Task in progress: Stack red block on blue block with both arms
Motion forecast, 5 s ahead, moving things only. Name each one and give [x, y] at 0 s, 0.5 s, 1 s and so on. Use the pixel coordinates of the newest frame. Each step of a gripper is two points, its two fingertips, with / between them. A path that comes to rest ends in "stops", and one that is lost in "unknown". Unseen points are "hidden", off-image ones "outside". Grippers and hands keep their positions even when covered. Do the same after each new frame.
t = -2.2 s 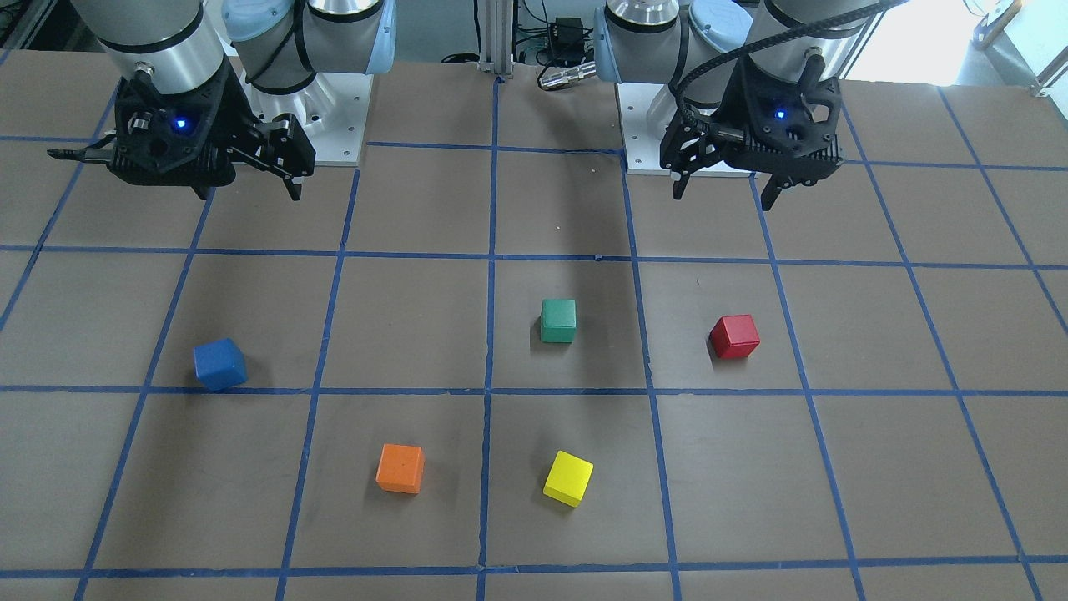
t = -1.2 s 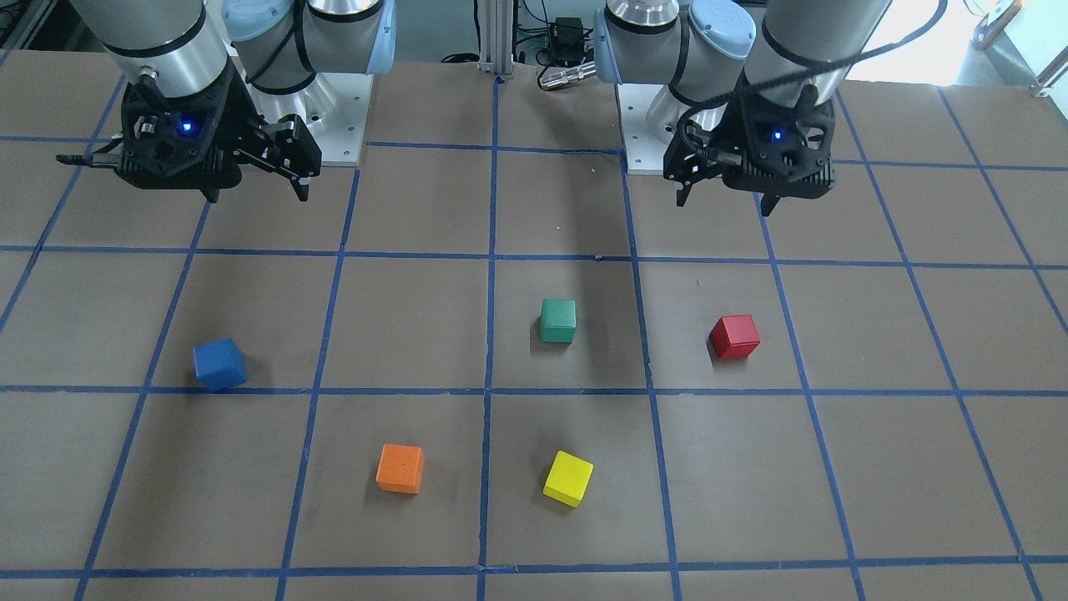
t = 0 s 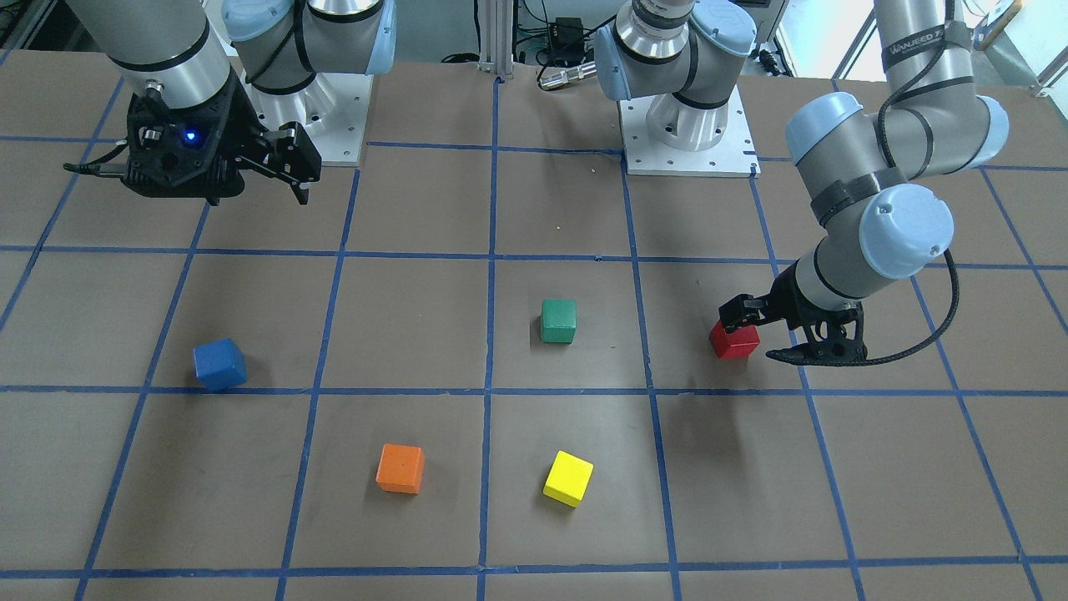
red block: [734, 337] [733, 339] [731, 340] [656, 351] [561, 364] [518, 373] [504, 385] [489, 401] stops
robot's left gripper: [784, 325]/[727, 328] [762, 333]/[710, 338] [745, 339]/[710, 341] [700, 364]/[665, 363] [582, 381]/[544, 376] [512, 396]/[476, 392] [512, 400]/[469, 395] [565, 392]/[498, 387] [681, 311]/[605, 297] [727, 219]/[648, 202] [754, 240]/[671, 228]
robot's right gripper: [300, 197]/[218, 196] [300, 196]/[219, 196] [300, 196]/[219, 195] [300, 195]/[219, 195] [300, 196]/[219, 195] [299, 195]/[218, 195] [300, 195]/[219, 195] [300, 195]/[219, 195] [301, 195]/[219, 195] [293, 217]/[211, 214] [326, 287]/[242, 289]

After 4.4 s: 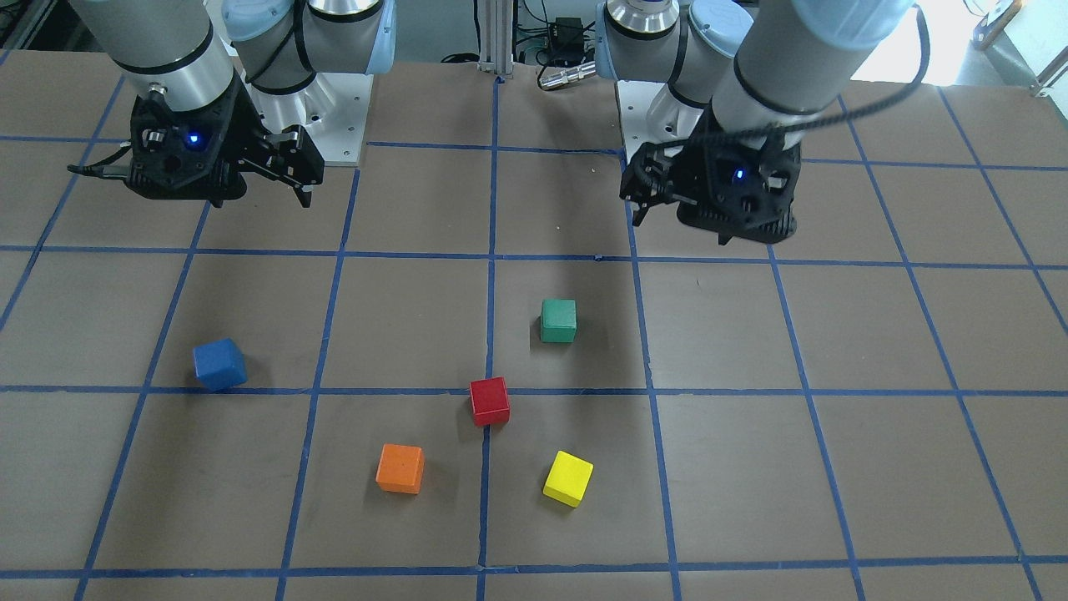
red block: [489, 401] [489, 401] [489, 401] [489, 401] [489, 401] [489, 401] [489, 401] [465, 388] [429, 369] [361, 350] [257, 332]
robot's left gripper: [723, 219]/[644, 201] [750, 243]/[667, 230] [762, 223]/[680, 212] [791, 216]/[708, 208] [785, 209]/[705, 201] stops
robot's right gripper: [298, 209]/[217, 207] [308, 271]/[224, 271] [400, 330]/[324, 341] [472, 350]/[405, 366] [500, 374]/[437, 389] [509, 386]/[449, 400] [513, 387]/[456, 400] [504, 389]/[469, 396] [457, 362]/[418, 367] [315, 310]/[270, 314] [238, 299]/[194, 308]

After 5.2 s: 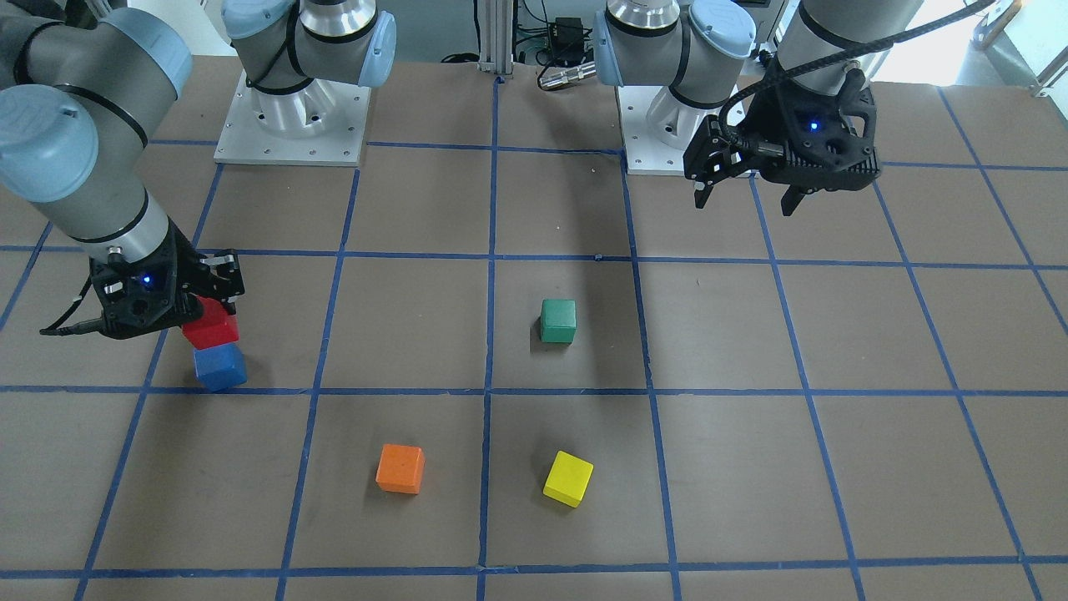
red block: [210, 324] [205, 329] [199, 335] [199, 339] [202, 342] stops
robot's right gripper: [224, 309]/[181, 320] [211, 320]/[170, 331] [211, 321]/[171, 332] [215, 326]/[175, 336] [221, 330]/[182, 341] [219, 330]/[180, 340] [219, 330]/[180, 340] [220, 331]/[181, 342] [220, 332]/[181, 342] [220, 332]/[179, 343] [225, 329]/[166, 343]

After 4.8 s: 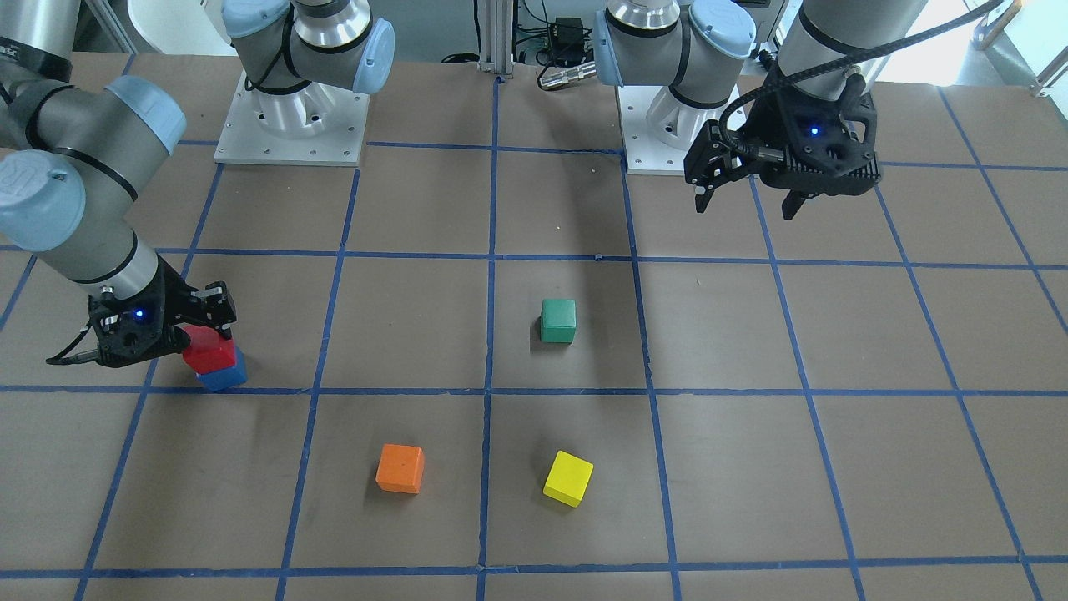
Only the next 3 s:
robot's right gripper: [225, 330]/[169, 344] [219, 321]/[149, 335] [192, 261]/[112, 269] [284, 226]/[201, 230] [315, 213]/[232, 215] [305, 208]/[221, 208] [303, 208]/[219, 208]

